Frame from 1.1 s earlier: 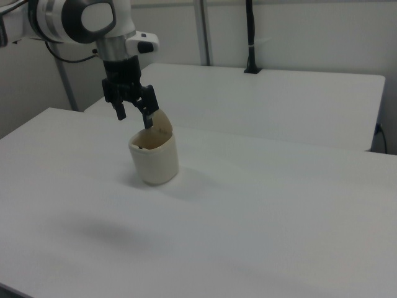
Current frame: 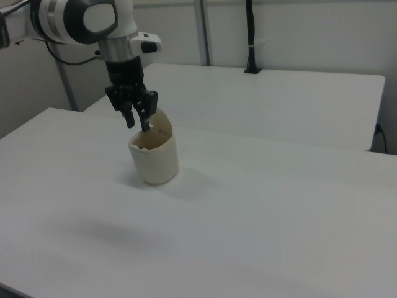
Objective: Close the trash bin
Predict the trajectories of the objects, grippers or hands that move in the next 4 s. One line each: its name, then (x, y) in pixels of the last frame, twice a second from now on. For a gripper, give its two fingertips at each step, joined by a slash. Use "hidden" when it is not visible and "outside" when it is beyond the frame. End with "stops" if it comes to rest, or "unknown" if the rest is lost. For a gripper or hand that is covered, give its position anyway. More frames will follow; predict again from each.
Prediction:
beige trash bin lid: (160, 121) (160, 121) (159, 120) (157, 119) (156, 121) (153, 131) (152, 137) stops
gripper: (148, 130)/(133, 126) (147, 127)/(147, 127) (164, 96)/(164, 96) (163, 92)/(163, 92) (152, 113)/(151, 113) (146, 128)/(145, 128) (144, 143)/(143, 142) (143, 141)/(143, 141) (143, 131)/(133, 128)

